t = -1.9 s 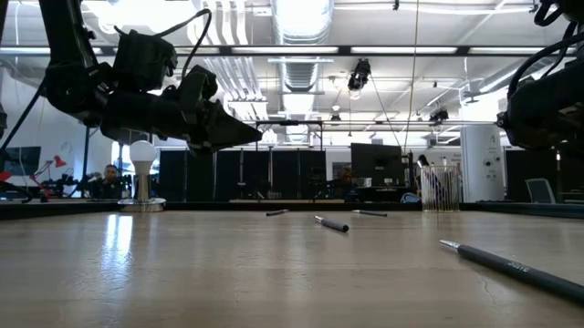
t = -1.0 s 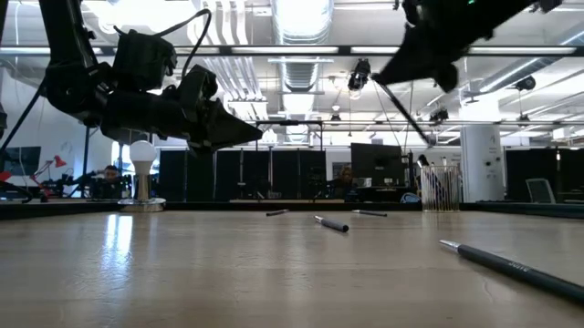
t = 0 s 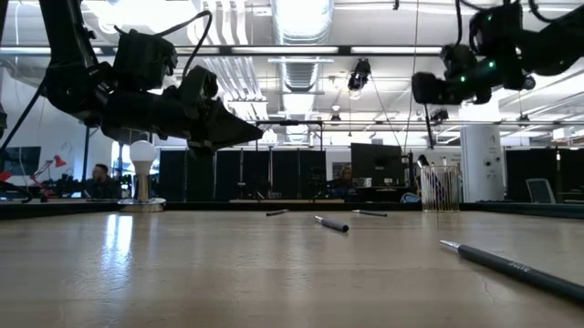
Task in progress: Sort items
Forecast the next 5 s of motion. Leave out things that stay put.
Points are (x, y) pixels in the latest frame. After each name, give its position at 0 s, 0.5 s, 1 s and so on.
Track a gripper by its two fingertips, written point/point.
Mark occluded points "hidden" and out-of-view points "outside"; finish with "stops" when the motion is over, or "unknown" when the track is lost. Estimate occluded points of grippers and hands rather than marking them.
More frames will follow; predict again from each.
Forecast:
black pen with silver tip: (428, 125) (438, 160) (441, 186) stops
black pen with silver tip: (277, 212) (277, 212) (277, 212) (277, 212) (278, 212) (279, 212) (279, 212) (269, 209) (259, 206) (272, 137) (293, 60)
robot's left gripper: (259, 135)/(259, 135) (261, 137)/(261, 137) (277, 151)/(277, 151) (256, 168)/(263, 165) (245, 174)/(254, 172) (259, 185)/(268, 184) (258, 214)/(268, 214) (252, 219)/(253, 219) (234, 210)/(234, 210) (237, 165)/(237, 165) (272, 79)/(272, 79)
robot's right gripper: (422, 102)/(423, 102) (429, 136)/(430, 136) (425, 142)/(430, 141) (427, 125)/(429, 125) (407, 113)/(407, 113) (401, 111)/(402, 111) (401, 111)/(401, 111) (401, 111)/(401, 111) (401, 113)/(402, 113) (384, 111)/(384, 112) (340, 56)/(339, 68)

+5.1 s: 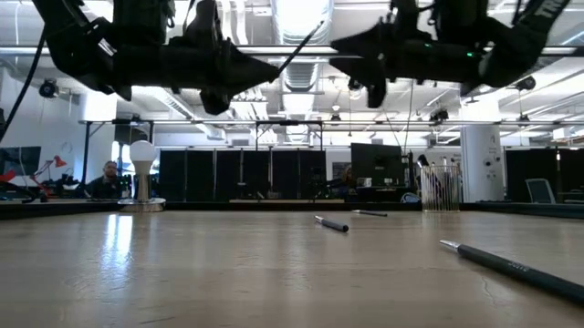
black pen with silver tip: (297, 51) (297, 51) (297, 59) (349, 76) (417, 115) (430, 149) (435, 178) (437, 184) stops
robot's left gripper: (275, 74)/(275, 74) (277, 73)/(277, 73) (276, 81)/(276, 76) (266, 98)/(267, 92) (257, 104)/(257, 99) (255, 105)/(255, 105) (254, 108)/(254, 108) (248, 118)/(248, 118) stops
robot's right gripper: (330, 48)/(328, 61) (301, 30)/(300, 42) (305, 34)/(305, 34) (352, 44)/(352, 44) (409, 94)/(410, 94) (421, 128)/(421, 128) (424, 154)/(425, 153) (417, 120)/(424, 121) (380, 107)/(380, 107) (359, 149)/(362, 150) (355, 188)/(361, 189)

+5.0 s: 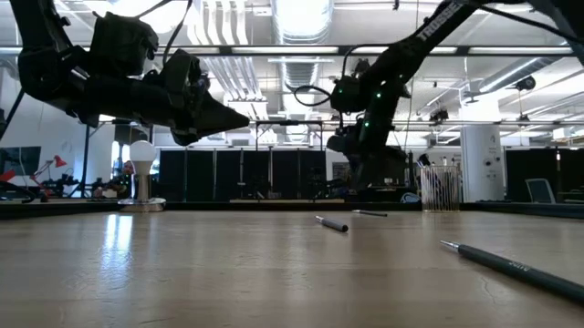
black pen with silver tip: (370, 213) (370, 213) (370, 213) (379, 210) (378, 165) (409, 132) (436, 144) (444, 177) (446, 183) stops
robot's left gripper: (246, 122)/(246, 122) (246, 123)/(246, 123) (246, 123)/(246, 123) (246, 123)/(246, 123) (246, 123)/(246, 123) (246, 123)/(246, 123) (246, 123)/(246, 123) (246, 123)/(246, 123) (252, 139)/(252, 139) (273, 175)/(278, 172) (301, 198)/(315, 193)
robot's right gripper: (355, 188)/(361, 189) (353, 204)/(361, 205) (352, 213)/(357, 213) (353, 207)/(353, 207) (349, 152)/(349, 152) (400, 91)/(400, 91) (429, 117)/(429, 117) (435, 150)/(438, 150) (426, 125)/(431, 125) (427, 118)/(427, 118) (433, 118)/(434, 118)

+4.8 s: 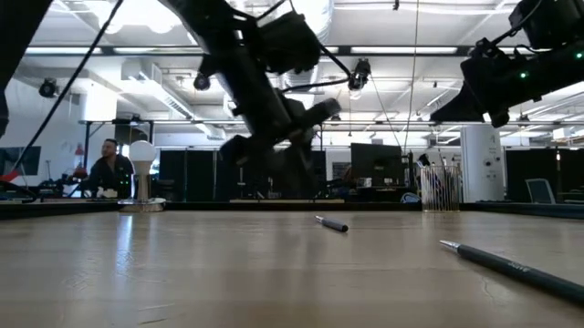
black pen with silver tip: (332, 224) (328, 223) (308, 219) (286, 193) (274, 154) (281, 115) (298, 87) (301, 81) (300, 79) (306, 82) (327, 94)
robot's left gripper: (291, 191)/(304, 186) (305, 212)/(320, 208) (308, 230)/(315, 228) (312, 188)/(312, 188) (294, 133)/(294, 133) (292, 89)/(292, 89) (312, 49)/(312, 49) (313, 48)/(313, 48) (312, 47)/(312, 47) (307, 53)/(308, 49) (274, 60)/(275, 52)
robot's right gripper: (433, 118)/(433, 118) (433, 118)/(434, 118) (433, 118)/(433, 118) (433, 118)/(433, 118) (428, 118)/(428, 118) (410, 105)/(410, 106) (376, 66)/(373, 78) (308, 65)/(305, 80) (302, 57)/(300, 63) (304, 64)/(303, 65) (320, 81)/(320, 81)

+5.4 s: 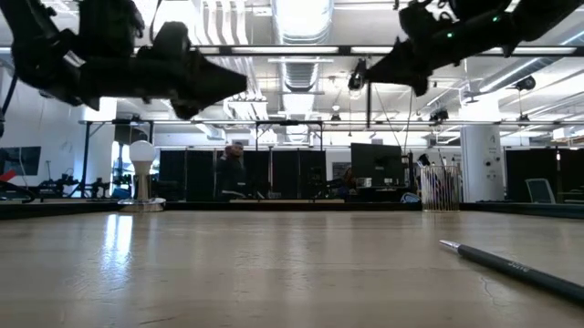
black pen with silver tip: (369, 93) (392, 122) (415, 151) (438, 179) (439, 182) (440, 183) (440, 183) (440, 183) hidden hidden hidden
robot's left gripper: (246, 85)/(247, 80) (224, 107)/(224, 107) (225, 106)/(225, 105) (225, 107)/(225, 107) (225, 107)/(225, 107) (225, 108)/(225, 108) (224, 113)/(224, 113) (223, 122)/(223, 121) (222, 123)/(222, 123) (221, 125)/(221, 125) (216, 141)/(217, 141)
robot's right gripper: (362, 78)/(362, 78) (425, 95)/(425, 96) (427, 135)/(427, 135) (425, 148)/(430, 148) (420, 122)/(426, 123) (391, 100)/(391, 100) (362, 87)/(362, 87) (347, 101)/(347, 101) (364, 120)/(364, 120) (402, 173)/(422, 181) (443, 232)/(466, 236)

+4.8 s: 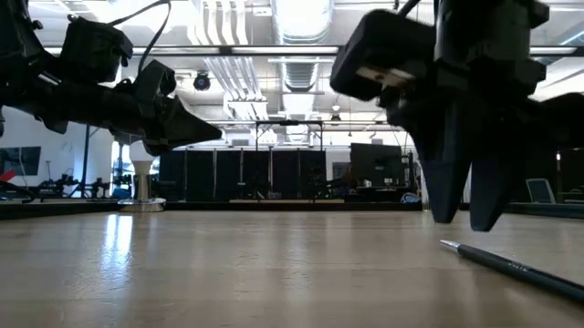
black pen with silver tip: (520, 272) (530, 265) (520, 247) (454, 182) (408, 122) (415, 118) (443, 144) (441, 160) (443, 185) stops
robot's left gripper: (219, 134)/(219, 134) (214, 142)/(214, 142) (214, 142)/(214, 141) (214, 142)/(214, 141) (214, 143)/(214, 143) (213, 144)/(213, 144) (221, 133)/(221, 133) (221, 133)/(221, 133) (224, 125)/(224, 125) (199, 120)/(199, 120) (184, 110)/(184, 110)
robot's right gripper: (446, 215)/(476, 222) (448, 242)/(461, 244) (449, 237)/(450, 237) (380, 168)/(380, 168) (367, 98)/(367, 98) (405, 88)/(405, 88) (438, 112)/(438, 112) (435, 132)/(436, 132) (430, 127)/(436, 127) (398, 110)/(398, 110) (418, 93)/(418, 93)

